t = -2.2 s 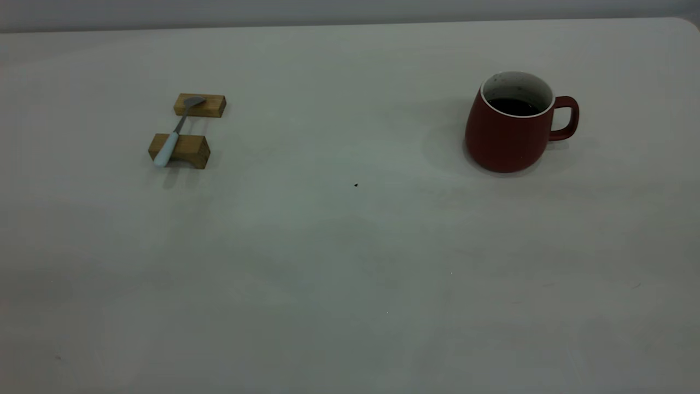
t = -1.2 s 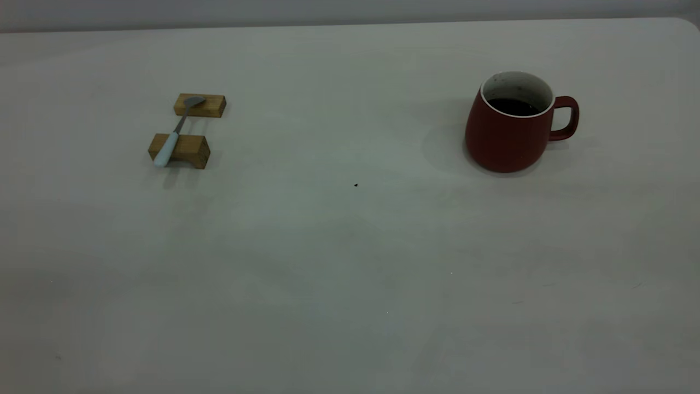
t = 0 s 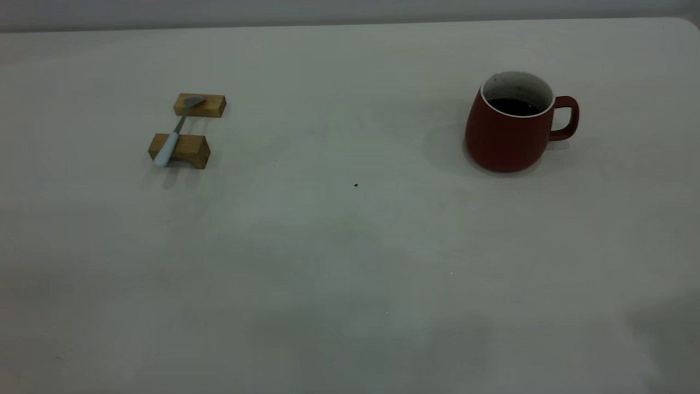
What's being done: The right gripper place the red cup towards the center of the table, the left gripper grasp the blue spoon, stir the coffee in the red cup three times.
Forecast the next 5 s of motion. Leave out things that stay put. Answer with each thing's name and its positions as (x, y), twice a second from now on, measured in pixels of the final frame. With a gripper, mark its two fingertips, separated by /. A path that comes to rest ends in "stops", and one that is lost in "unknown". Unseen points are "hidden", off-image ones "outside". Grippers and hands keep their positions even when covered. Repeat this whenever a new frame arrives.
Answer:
red cup: (516, 121) (516, 121) (516, 121) (516, 121) (516, 121) (514, 121) (479, 127) (417, 136) (383, 139) (375, 140) (375, 140)
robot's right gripper: outside outside (646, 126)/(659, 86) (612, 120)/(613, 79) (589, 140)/(587, 101) (562, 135)/(560, 96) (518, 147)/(517, 107) (453, 157)/(457, 118) (405, 156)/(418, 119) outside outside

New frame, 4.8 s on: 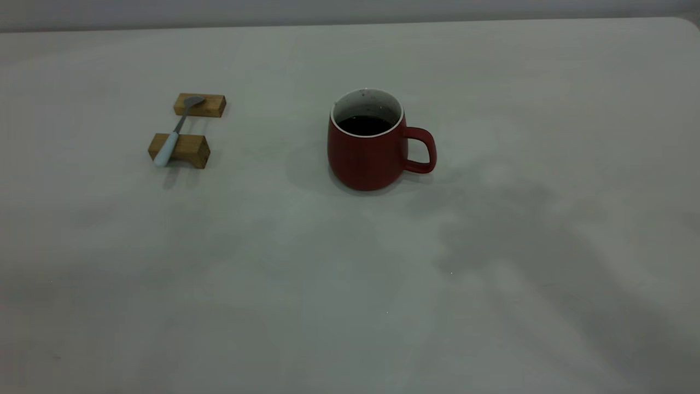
robot's left gripper: outside outside outside outside outside outside outside outside outside/(36, 96) (108, 135)/(159, 138) (144, 167)/(190, 171)

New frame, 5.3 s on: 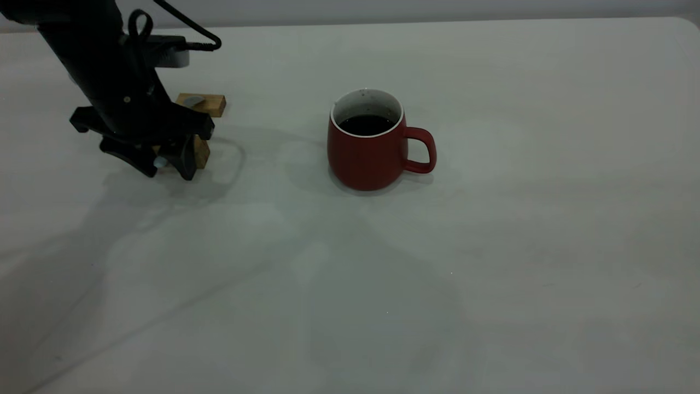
blue-handled spoon: (177, 131) (172, 114) (278, 11) (312, 39) (347, 67) (381, 95) (377, 100) (373, 103) (371, 104) (366, 121) (366, 121)
robot's left gripper: (155, 171)/(193, 174) (164, 149)/(176, 148) outside outside (410, 54)/(411, 44) (414, 56)/(415, 48) (415, 65)/(416, 56) (415, 63)/(416, 55) (404, 72)/(405, 63) (397, 95)/(399, 87) (403, 85)/(406, 76)

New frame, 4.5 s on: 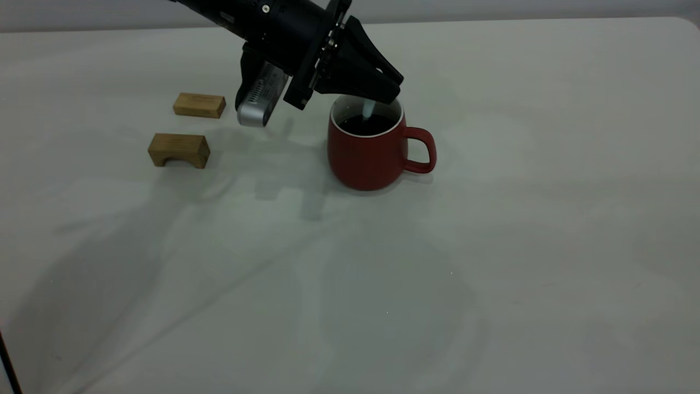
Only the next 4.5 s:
blue-handled spoon: (365, 121) (366, 121) (381, 115) (383, 124) (378, 131) stops
robot's left gripper: (396, 95)/(399, 87) (402, 86)/(405, 78) (393, 105)/(402, 83) (274, 30)/outside outside outside outside outside outside outside

